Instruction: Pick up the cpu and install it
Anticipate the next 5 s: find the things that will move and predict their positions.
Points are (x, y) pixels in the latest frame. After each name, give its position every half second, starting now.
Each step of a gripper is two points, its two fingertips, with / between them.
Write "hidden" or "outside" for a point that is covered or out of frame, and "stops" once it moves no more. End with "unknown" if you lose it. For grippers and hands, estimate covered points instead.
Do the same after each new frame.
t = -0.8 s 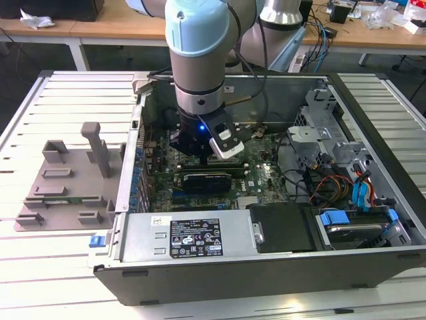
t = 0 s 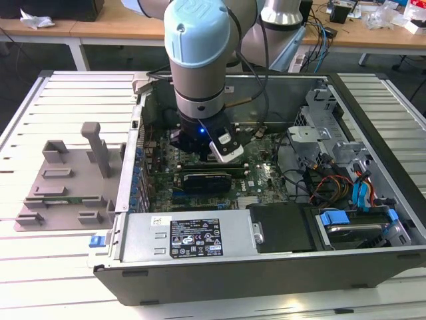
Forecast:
gripper: (204, 159)/(204, 159) (204, 157)/(204, 157) (204, 158)/(204, 158) (204, 160)/(204, 160) (204, 161)/(204, 161) (203, 161)/(203, 161) (202, 161)/(202, 162) (200, 160)/(200, 160) (199, 159)/(198, 159) (199, 155)/(199, 155) (200, 148)/(200, 148)

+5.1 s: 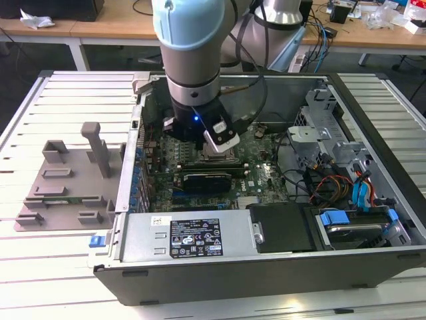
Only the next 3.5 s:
gripper: (200, 147)/(200, 147) (200, 150)/(200, 150) (204, 151)/(203, 151) (212, 151)/(212, 151) (214, 145)/(214, 145) (215, 141)/(215, 141) (216, 141)/(216, 141) (218, 139)/(218, 139)

